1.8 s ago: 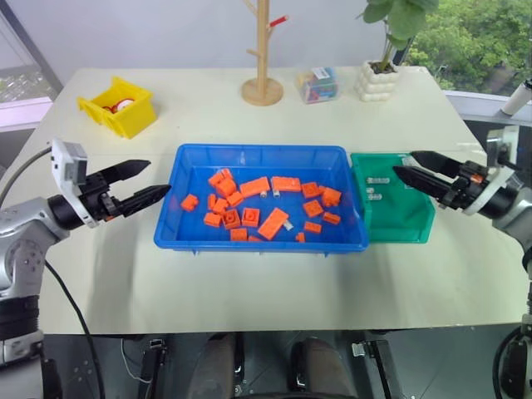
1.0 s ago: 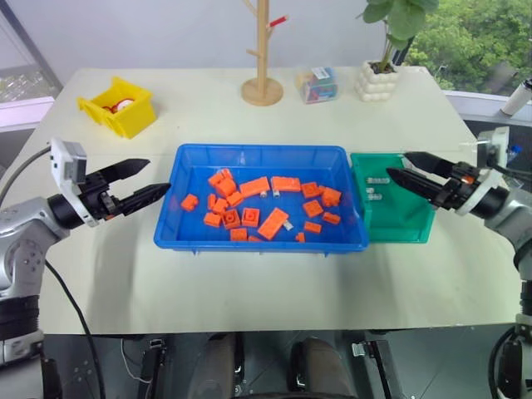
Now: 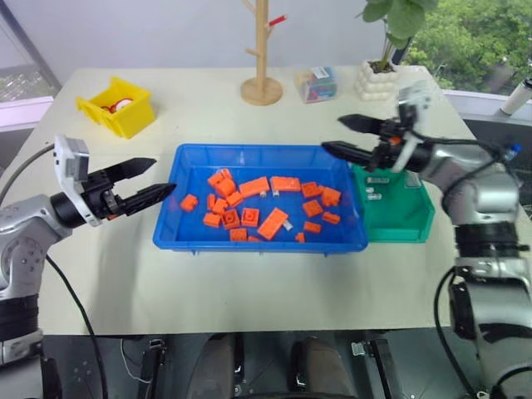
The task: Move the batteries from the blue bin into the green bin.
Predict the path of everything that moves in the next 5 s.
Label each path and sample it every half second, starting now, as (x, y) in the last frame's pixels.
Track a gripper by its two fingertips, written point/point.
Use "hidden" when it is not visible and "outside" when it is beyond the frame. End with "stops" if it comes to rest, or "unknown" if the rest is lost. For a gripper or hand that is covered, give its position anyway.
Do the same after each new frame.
long orange brick: (254, 187) (252, 187) (252, 187) (248, 187) (245, 187) (236, 180) (226, 197) (220, 217) stops
left gripper: (156, 160)/(176, 185) (170, 176)/(190, 201) (172, 176)/(193, 201) (171, 176)/(193, 201) (167, 175)/(191, 199) (164, 175)/(189, 199) (158, 175)/(181, 201) (158, 176)/(180, 203) (168, 180)/(187, 208) (173, 182)/(193, 211) (175, 183)/(195, 212)
right gripper: (338, 119)/(321, 144) (278, 160)/(271, 190) (258, 168)/(254, 199) (257, 169)/(252, 199) (255, 174)/(252, 195) (247, 169)/(245, 186) (237, 185)/(238, 202) (236, 193)/(237, 214) (247, 170)/(245, 200) (253, 164)/(248, 197) (253, 168)/(248, 200)

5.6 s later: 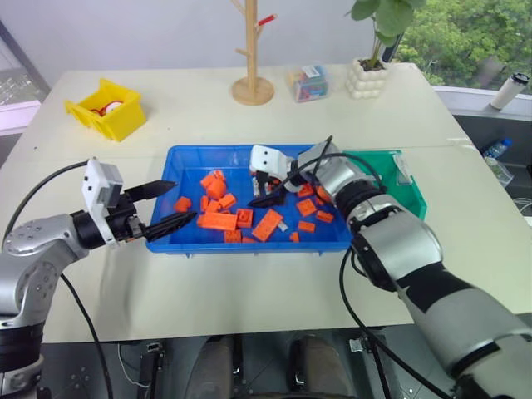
silver battery: (255, 186) (257, 172) (260, 154) (278, 128) (361, 147) (387, 164) (384, 182) (381, 190) hidden hidden hidden
silver battery: hidden hidden hidden (367, 195) (365, 195) (370, 196) (373, 205) (378, 219) (379, 229) hidden hidden
left gripper: (176, 184)/(198, 214) (178, 178)/(200, 207) (180, 171)/(202, 199) (186, 158)/(207, 185) (208, 151)/(226, 178) (214, 154)/(230, 180) (213, 157)/(230, 184) (209, 160)/(227, 186) (205, 161)/(223, 186) (202, 161)/(220, 187) (200, 162)/(218, 188)
right gripper: (252, 173)/(248, 204) (256, 160)/(251, 188) (260, 143)/(254, 167) (279, 118)/(271, 140) (366, 139)/(351, 155) (394, 156)/(375, 171) (398, 153)/(375, 172) (366, 144)/(344, 166) (352, 149)/(330, 170) (332, 163)/(312, 186) (308, 178)/(293, 202)

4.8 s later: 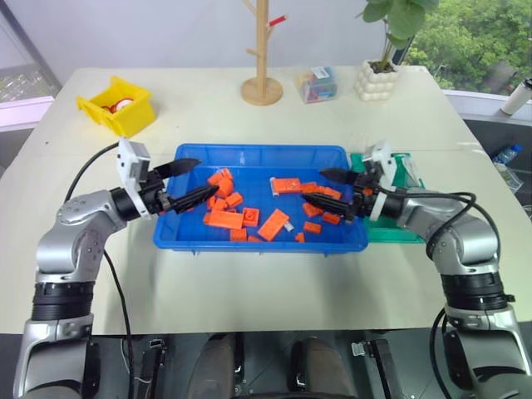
long orange brick: (274, 224) (274, 224) (274, 224) (274, 224) (274, 224) (274, 224) (243, 212) (225, 204) stops
right gripper: (319, 172)/(302, 195) (301, 179)/(287, 203) (291, 187)/(278, 212) (283, 195)/(271, 221) (282, 200)/(274, 223) (280, 207)/(278, 214) (252, 191)/(248, 200) (246, 172)/(237, 192) (273, 169)/(258, 201) (286, 189)/(274, 215) (281, 201)/(274, 218)

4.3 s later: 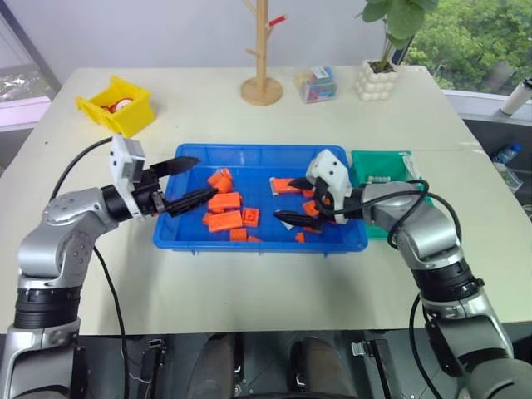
silver battery: (283, 219) (282, 219) (280, 218) (300, 194) (352, 144) (382, 170) (384, 196) (393, 204) hidden hidden hidden
left gripper: (199, 160)/(218, 190) (201, 161)/(220, 191) (202, 161)/(221, 192) (205, 159)/(224, 189) (211, 152)/(229, 182) (215, 155)/(231, 185) (221, 160)/(235, 191) (219, 160)/(234, 191) (211, 162)/(228, 193) (205, 164)/(223, 194) (203, 165)/(222, 195)
right gripper: (288, 184)/(274, 214) (283, 196)/(274, 217) (278, 208)/(274, 221) (298, 189)/(293, 198) (352, 140)/(344, 147) (388, 156)/(375, 165) (376, 161)/(357, 177) (322, 151)/(308, 179) (301, 165)/(291, 192) (284, 178)/(279, 199) (289, 175)/(283, 190)

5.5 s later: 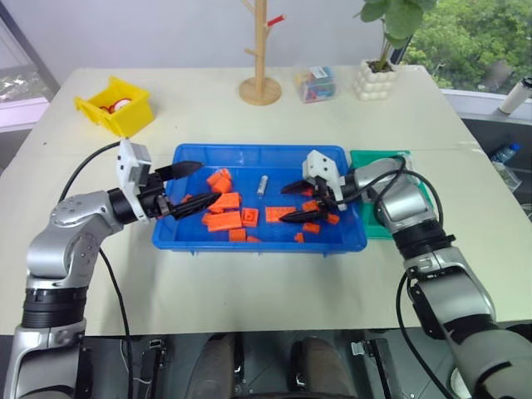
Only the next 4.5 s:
silver battery: (263, 185) (263, 185) (263, 185) (261, 183) (261, 183) (267, 177) (307, 135) (376, 154) (375, 191) (373, 194)
left gripper: (203, 165)/(222, 195) (201, 164)/(219, 194) (196, 170)/(214, 199) (194, 170)/(213, 199) (194, 170)/(212, 199) (196, 168)/(214, 197) (206, 159)/(222, 189) (224, 158)/(237, 189) (214, 150)/(229, 179) (170, 121)/(195, 143)
right gripper: (281, 191)/(279, 219) (274, 158)/(264, 187) (263, 173)/(251, 199) (265, 174)/(251, 199) (264, 174)/(250, 198) (271, 169)/(259, 186) (309, 126)/(297, 145) (384, 141)/(367, 159) (411, 150)/(383, 171) (447, 127)/(411, 139)

